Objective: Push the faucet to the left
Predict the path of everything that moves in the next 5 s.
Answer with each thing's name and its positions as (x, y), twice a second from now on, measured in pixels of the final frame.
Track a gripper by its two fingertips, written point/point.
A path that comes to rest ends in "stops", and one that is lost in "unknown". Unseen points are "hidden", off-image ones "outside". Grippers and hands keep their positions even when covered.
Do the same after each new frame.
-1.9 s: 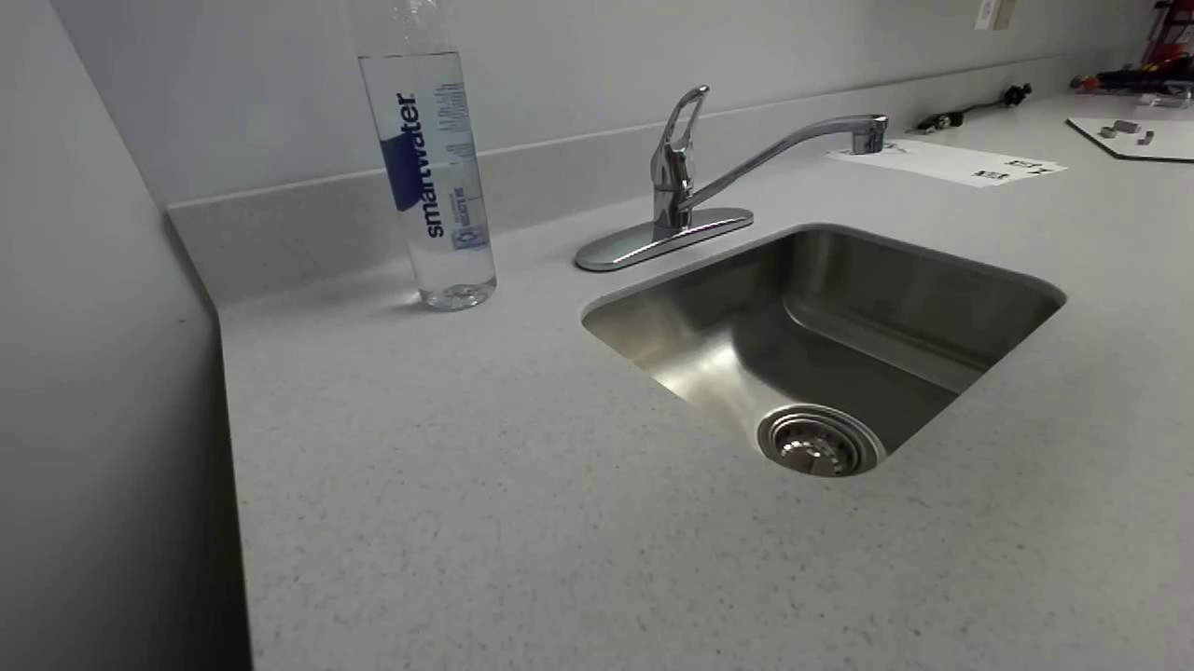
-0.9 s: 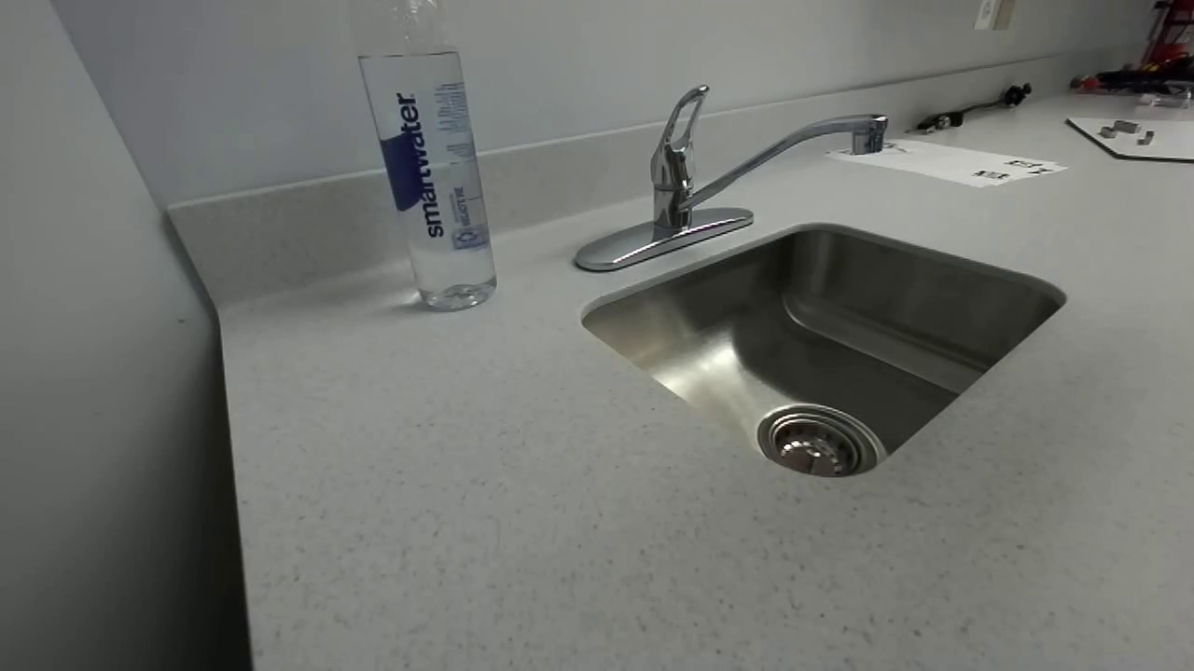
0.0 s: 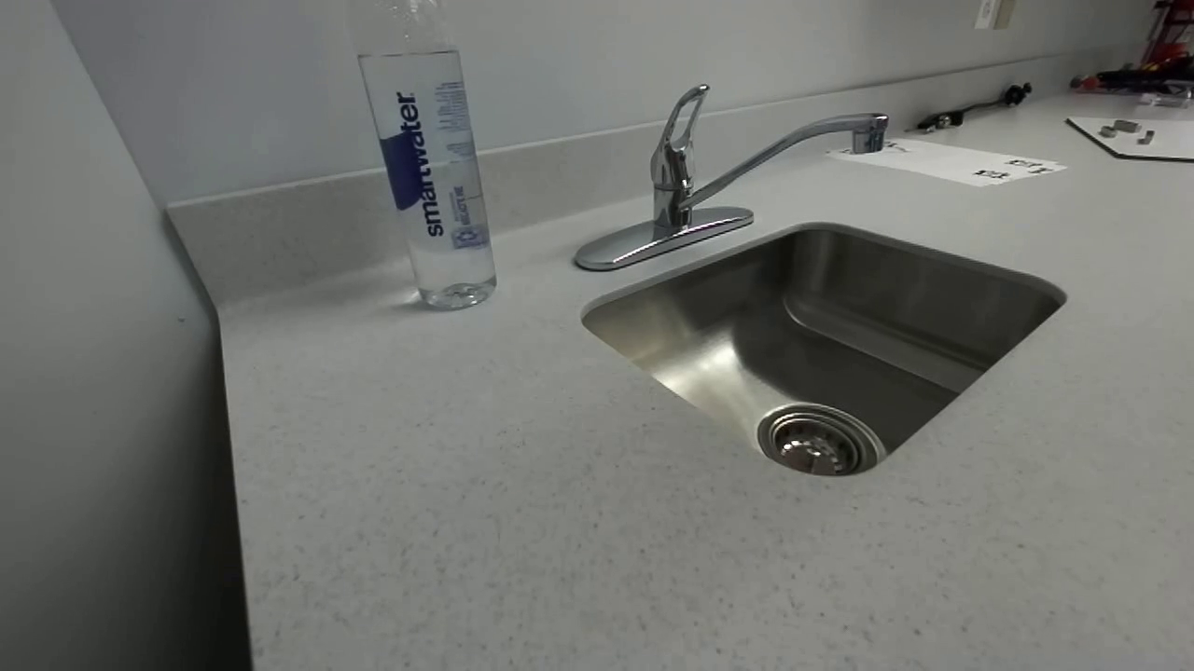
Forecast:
gripper: outside (1096, 61)/(1052, 68) (979, 74)/(923, 81) (930, 45)/(872, 51) (921, 46)/(864, 52) (922, 55)/(865, 62) (913, 124)/(859, 138) (891, 145)/(847, 157) (853, 165)/(840, 169) (826, 164)/(826, 164) (828, 162)/(828, 162)

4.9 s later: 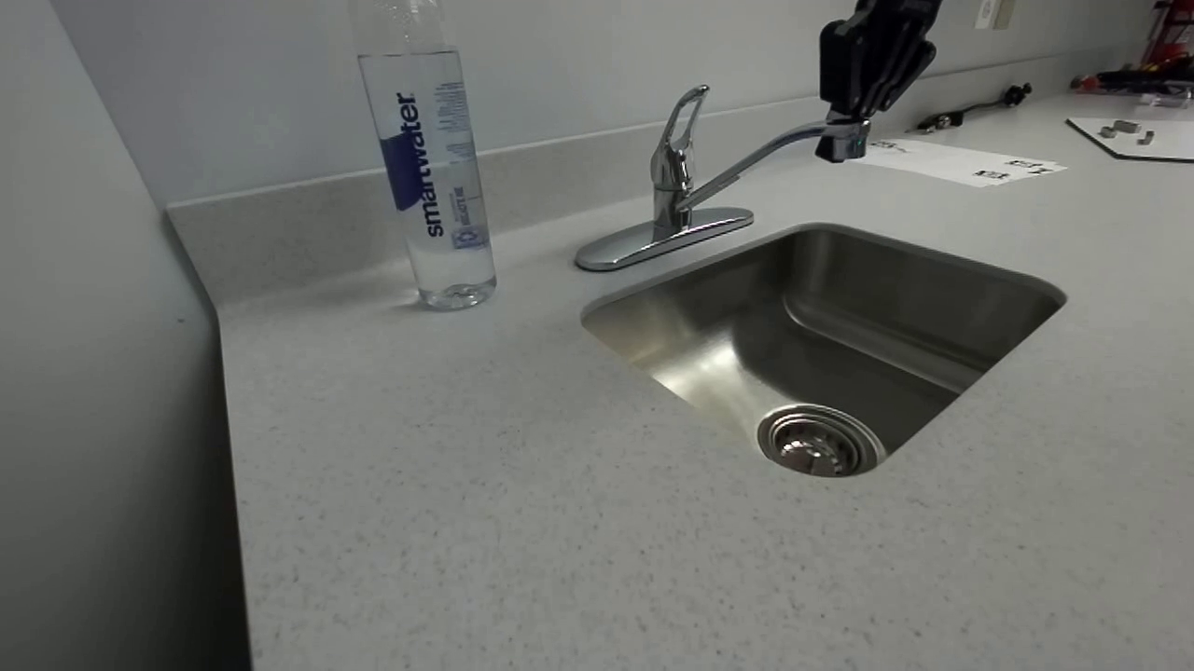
chrome faucet spout: (778, 155) (754, 156) (743, 158) (741, 158) (741, 158) (741, 158) (741, 158) (741, 158) (741, 158) (734, 159) (692, 161)
gripper: (829, 161)/(828, 162) (820, 156)/(820, 156) (812, 156)/(812, 156) (808, 153)/(808, 153) (805, 150)/(804, 150) (805, 151)/(804, 151) (805, 151)/(804, 151) (805, 153)/(805, 153) (816, 154)/(815, 154) (794, 174)/(794, 174) (714, 174)/(713, 174)

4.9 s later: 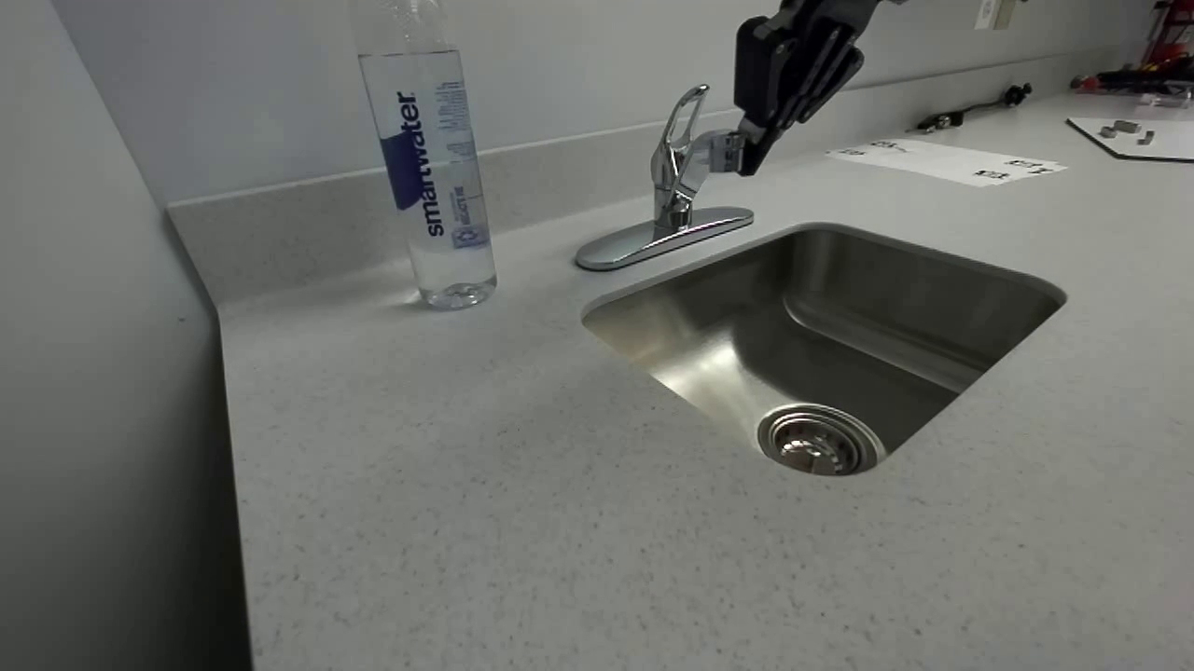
chrome faucet spout: (709, 160) (646, 164) (604, 158) (582, 155) (574, 153) stops
gripper: (738, 171)/(738, 172) (650, 175)/(650, 175) (586, 168)/(586, 167) (550, 160)/(549, 160) (537, 156)/(536, 156) (535, 155)/(534, 155) (549, 148)/(548, 147) (620, 124)/(619, 124) (690, 102)/(689, 102) (773, 36)/(772, 36) outside

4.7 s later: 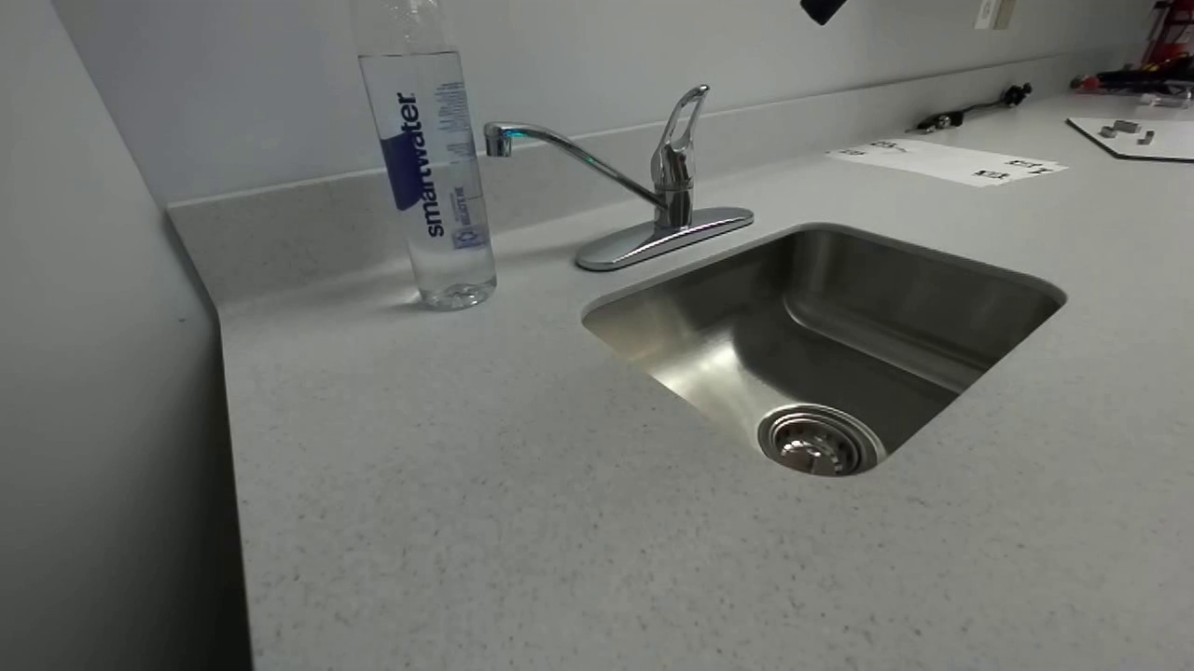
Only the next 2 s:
gripper: (809, 17)/(808, 16) outside outside outside outside

